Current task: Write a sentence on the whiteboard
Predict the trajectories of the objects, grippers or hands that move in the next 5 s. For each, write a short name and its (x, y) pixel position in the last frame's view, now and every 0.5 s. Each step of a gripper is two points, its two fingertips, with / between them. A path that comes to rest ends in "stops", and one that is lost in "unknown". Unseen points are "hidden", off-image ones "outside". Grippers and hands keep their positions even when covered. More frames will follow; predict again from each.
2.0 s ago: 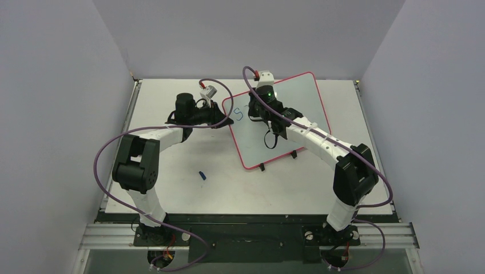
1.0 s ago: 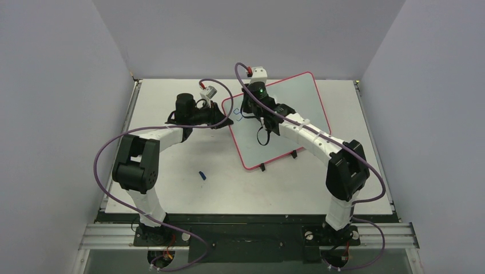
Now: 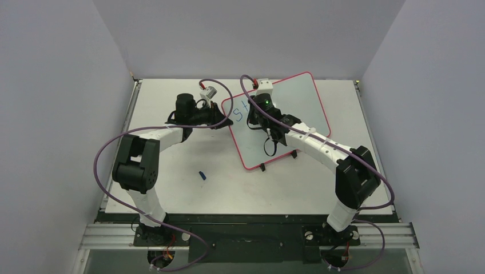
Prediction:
marker pen: (252, 117) (253, 116) (256, 113) (274, 119) (291, 127) (295, 131) (297, 132) stops
robot's left gripper: (230, 121)/(232, 122) (230, 121)/(232, 122) (231, 121)/(233, 122) (231, 121)/(233, 122) (230, 121)/(232, 123) (230, 122)/(232, 123) (228, 123)/(231, 125) (226, 124)/(231, 127) (222, 123)/(230, 126) (211, 94)/(220, 97) (216, 86)/(223, 85)
robot's right gripper: (251, 112)/(254, 112) (252, 113)/(255, 113) (255, 108)/(257, 108) (273, 110)/(276, 110) (286, 121)/(289, 121) (291, 125)/(293, 125) (292, 126)/(295, 126) stops

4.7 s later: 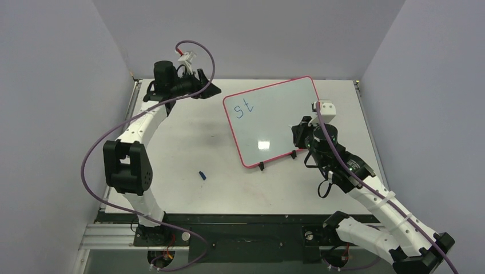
marker pen: (298, 134) (299, 135) (295, 126) (291, 120) (280, 112) (271, 106) (265, 102) (260, 101) (258, 99) (258, 102) (258, 107)
robot's left gripper: (212, 89)/(220, 90) (220, 79)/(227, 78) (236, 102)/(240, 100) (238, 106)/(240, 105) (236, 104)/(238, 103) (234, 98)/(234, 98) stops
robot's right gripper: (294, 127)/(296, 127) (295, 128)/(297, 128) (291, 119)/(294, 119) (286, 117)/(289, 116) (275, 109)/(277, 109) (266, 106)/(269, 105) (259, 100)/(262, 100) (256, 103)/(258, 103) (254, 98)/(256, 98) (254, 99)/(256, 99) (257, 108)/(259, 107)

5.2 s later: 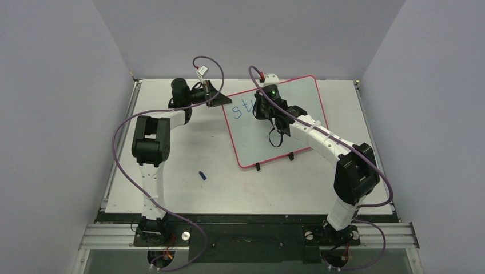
marker pen: (258, 109) (258, 107) (258, 101) (260, 98) (273, 102) (280, 105) (274, 102) (269, 102) (266, 103) (265, 107) (269, 107)
robot's right gripper: (257, 109)/(259, 109) (257, 107)/(259, 107) (256, 101)/(258, 101) (258, 97)/(260, 97) (272, 99)/(275, 99) (276, 100)/(278, 100) (269, 100)/(271, 99) (263, 99)/(266, 99) (262, 100)/(264, 100) (259, 105)/(261, 105) (265, 106)/(267, 106)

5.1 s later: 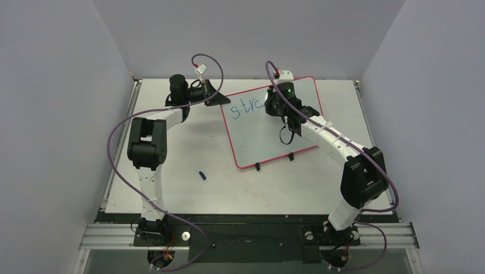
marker pen: (271, 106) (268, 101) (266, 101) (270, 99) (272, 105) (270, 105) (273, 102) (281, 93) (277, 96) stops
robot's right gripper: (266, 104)/(268, 104) (264, 98)/(266, 98) (262, 99)/(264, 99) (266, 98)/(269, 98) (267, 104)/(270, 104) (263, 107)/(266, 106) (269, 101)/(272, 101) (275, 92)/(278, 92) (273, 95)/(275, 95) (273, 102)/(276, 102) (272, 100)/(275, 100)

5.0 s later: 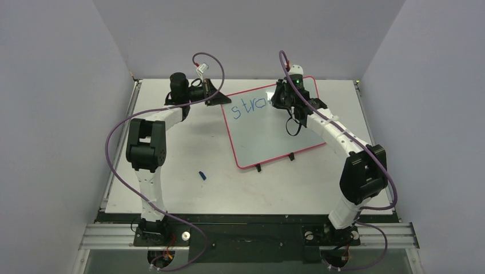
marker pen: (277, 99) (276, 95) (278, 95) (281, 101) (290, 94) (291, 91) (290, 90) (287, 90) (284, 93) (285, 95) (289, 91)
robot's right gripper: (272, 99)/(275, 100) (273, 94)/(276, 94) (275, 95)/(277, 96) (277, 101)/(280, 102) (285, 94)/(288, 94) (289, 88)/(292, 89) (286, 89)/(289, 89) (282, 89)/(284, 89) (279, 93)/(281, 93) (281, 95)/(284, 95) (286, 91)/(288, 91)

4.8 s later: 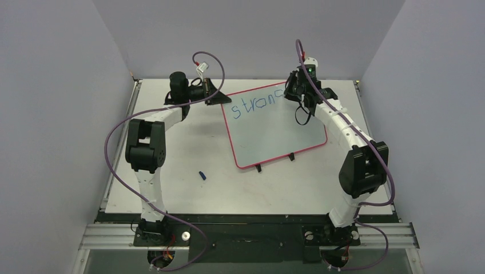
marker pen: (289, 92) (288, 88) (289, 93) (285, 102) (283, 105) (286, 104) (289, 107) (291, 109) (293, 112) (297, 122) (302, 134)
robot's left gripper: (231, 99)/(231, 99) (231, 99)/(231, 99) (231, 100)/(231, 99) (231, 100)/(231, 99) (231, 100)/(231, 99) (229, 101)/(230, 101) (226, 107)/(227, 107) (225, 113)/(228, 113) (222, 111)/(227, 112) (211, 102)/(219, 104) (196, 105)/(210, 105)
robot's right gripper: (286, 93)/(288, 93) (285, 88)/(287, 88) (285, 93)/(287, 94) (282, 105)/(285, 105) (279, 104)/(281, 105) (283, 101)/(286, 102) (285, 107)/(287, 107) (287, 108)/(290, 109) (289, 109)/(292, 110) (292, 119)/(294, 119) (297, 133)/(300, 133)

